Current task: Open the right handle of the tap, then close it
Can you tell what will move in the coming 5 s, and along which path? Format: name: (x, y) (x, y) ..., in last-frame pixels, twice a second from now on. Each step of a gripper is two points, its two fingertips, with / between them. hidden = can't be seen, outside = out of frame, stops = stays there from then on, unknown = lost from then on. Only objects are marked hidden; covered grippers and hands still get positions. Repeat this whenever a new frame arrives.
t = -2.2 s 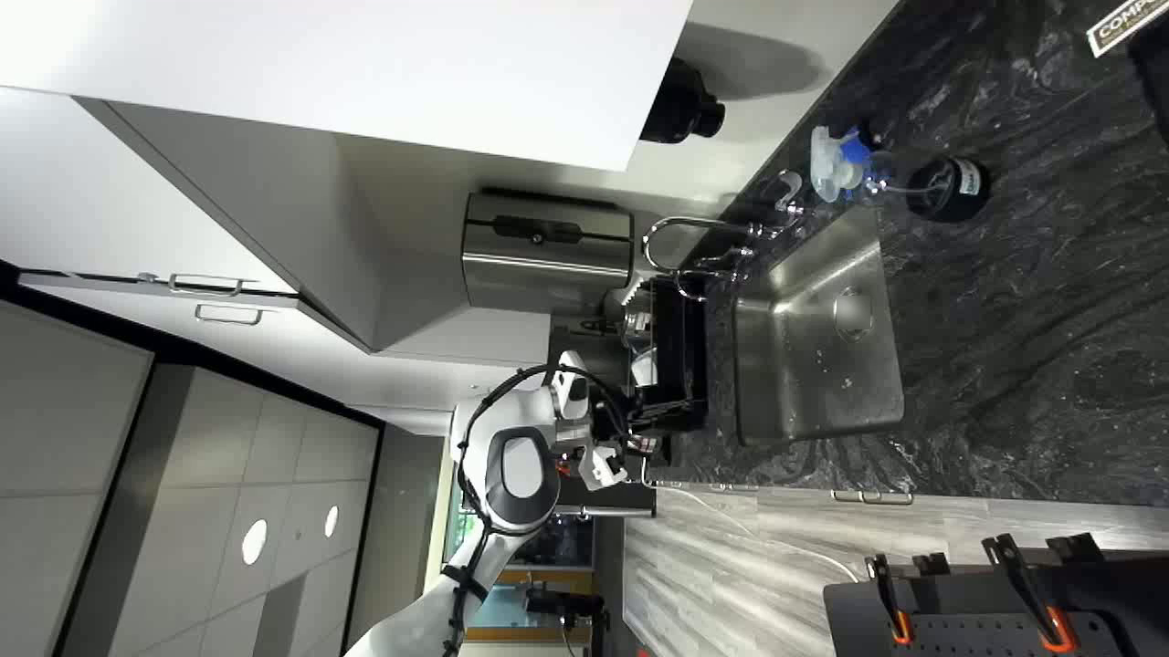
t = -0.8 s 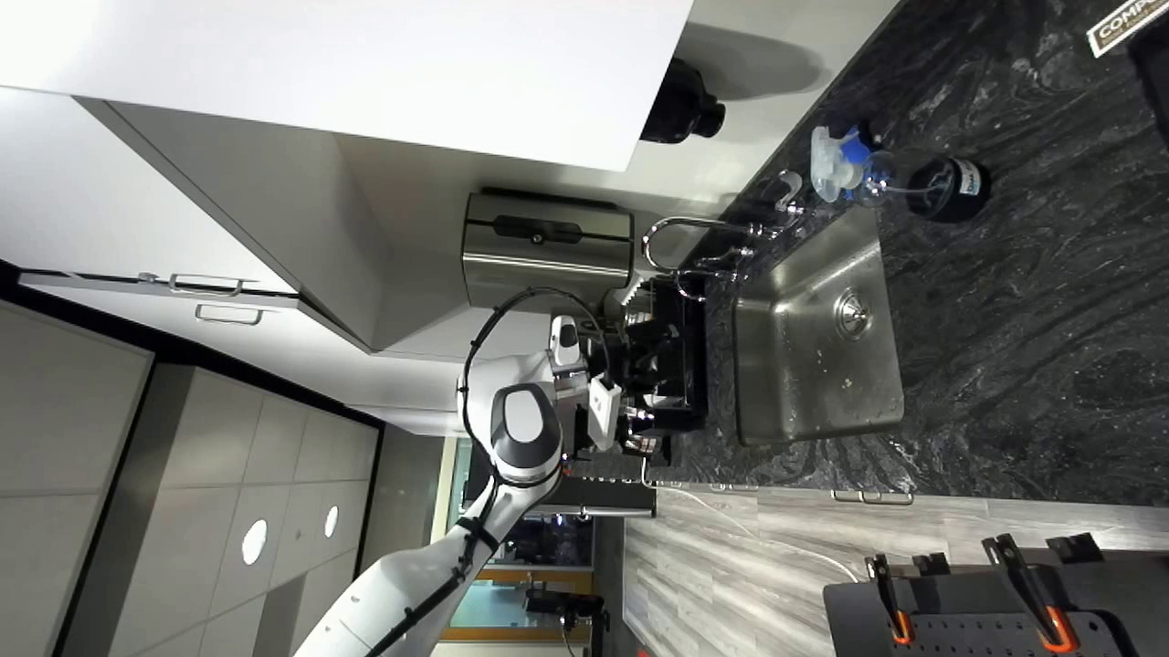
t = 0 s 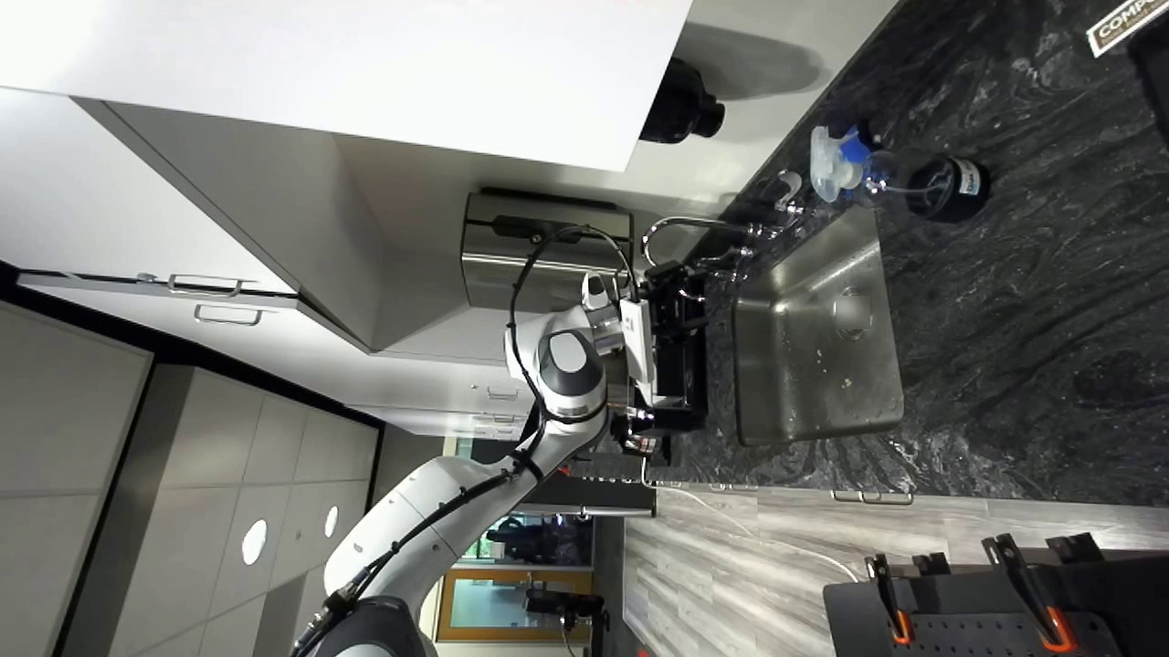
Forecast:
gripper: (704, 271)/(708, 316) (704, 270)/(707, 316) (706, 245)/(717, 291) (721, 210)/(737, 256) (737, 198)/(756, 242) (739, 199)/(758, 243) (740, 203)/(763, 243) (744, 191)/(768, 230) (757, 174)/(782, 212) (770, 168)/(794, 206) (777, 170)/(790, 189)

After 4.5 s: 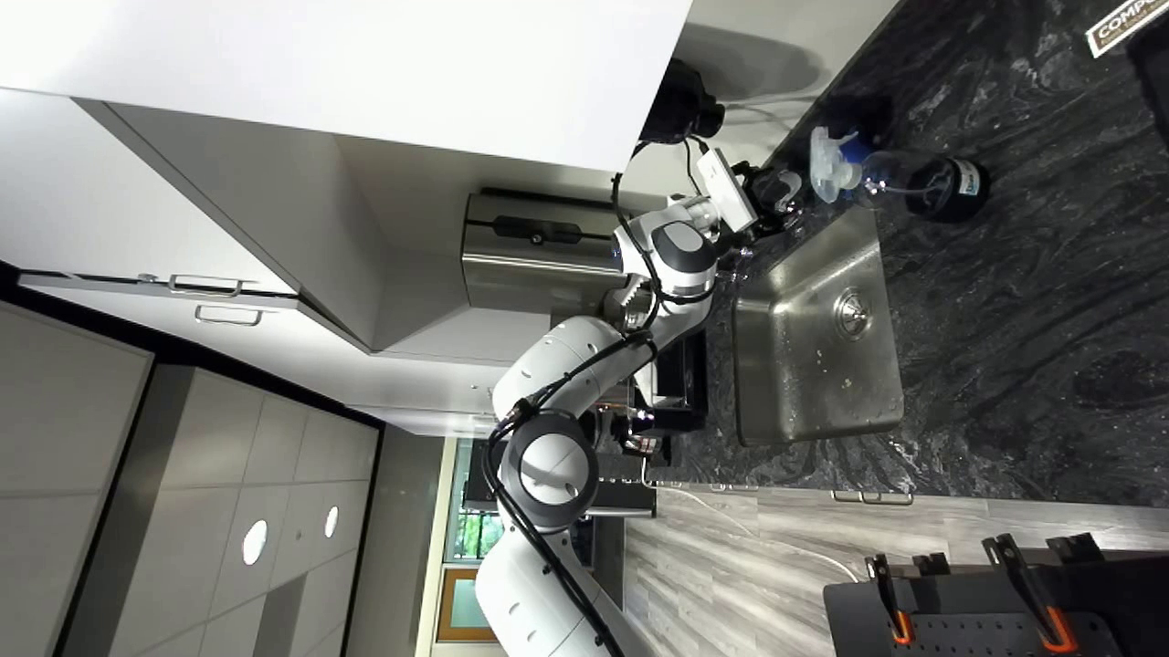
gripper: (770, 168)/(794, 206) (777, 170)/(789, 188) (778, 173)/(781, 177) stops

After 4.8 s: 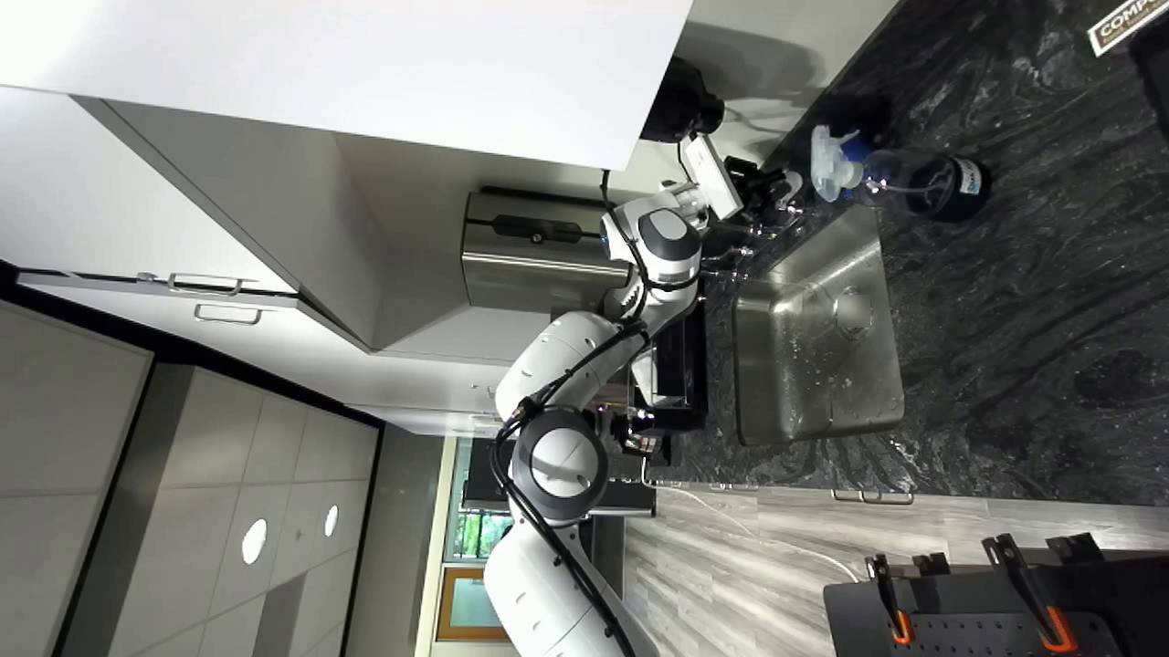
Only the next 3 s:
gripper: (779, 169)/(781, 173) (777, 164)/(780, 168) (773, 157)/(776, 161) (767, 152)/(774, 163) (750, 143)/(771, 175) (717, 149)/(743, 187) (690, 167)/(713, 212)

